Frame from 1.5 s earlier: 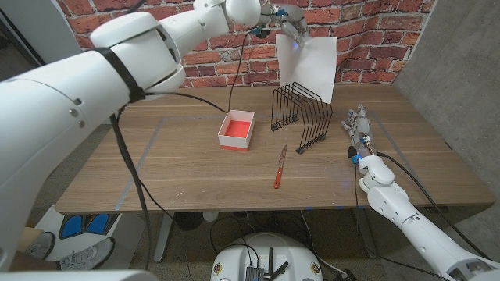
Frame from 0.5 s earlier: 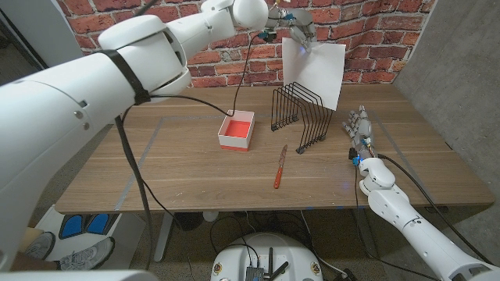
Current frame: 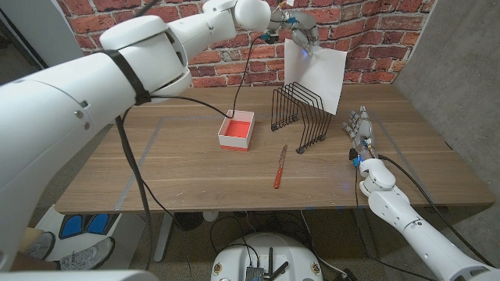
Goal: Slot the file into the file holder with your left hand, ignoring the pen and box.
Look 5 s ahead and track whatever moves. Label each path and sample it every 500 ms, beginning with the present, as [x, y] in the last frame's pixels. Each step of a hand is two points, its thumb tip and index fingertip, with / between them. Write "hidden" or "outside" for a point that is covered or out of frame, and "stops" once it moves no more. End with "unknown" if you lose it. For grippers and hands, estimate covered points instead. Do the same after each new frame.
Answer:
white paper sheet: [313, 75] [314, 77] [314, 79] [314, 81] [315, 84] [316, 86] [317, 88] stops
left robot hand: [310, 55]/[313, 53] [310, 58]/[314, 55] [311, 60]/[314, 58] [311, 62]/[314, 60] [311, 65]/[315, 63] [312, 68]/[316, 65] [314, 70]/[318, 67] [315, 71]/[319, 69] stops

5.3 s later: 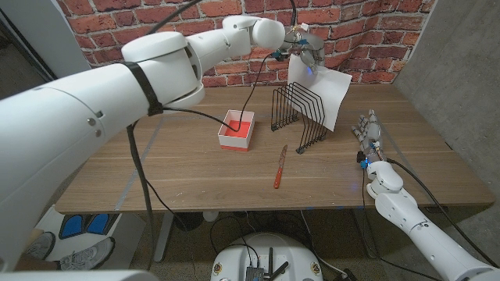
white paper sheet: [317, 92] [318, 96] [318, 99] [319, 101] [319, 104] stops
left robot hand: [315, 74]/[319, 72] [316, 79]/[320, 76] [316, 81]/[321, 79] [316, 83]/[321, 80] [314, 83]/[320, 80] [312, 83]/[319, 81] [311, 84]/[319, 80] [310, 84]/[320, 79] [309, 84]/[320, 77] [310, 81]/[321, 74] [311, 79]/[321, 71]

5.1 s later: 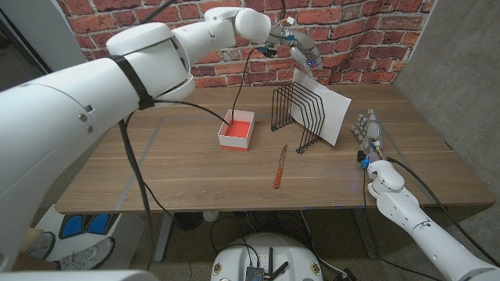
left robot hand: [311, 78]/[321, 70] [310, 75]/[319, 66] [306, 70]/[317, 62] [302, 67]/[312, 57] [297, 65]/[306, 55] [291, 62]/[299, 52] [284, 59]/[293, 49] [277, 58]/[280, 45] [270, 60]/[270, 48] [258, 64]/[256, 54] [246, 69]/[242, 61]

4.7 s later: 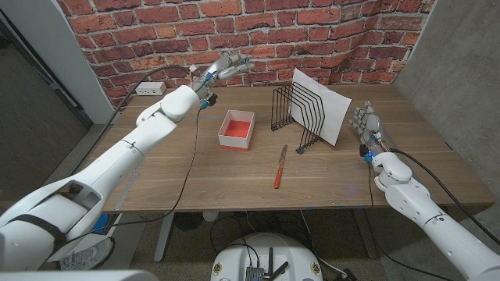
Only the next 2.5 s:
left robot hand: [253, 66]/[250, 57] [241, 72]/[236, 63] [230, 77]/[223, 70] [222, 79]/[215, 74] [214, 83]/[207, 78] [210, 86]/[203, 82]

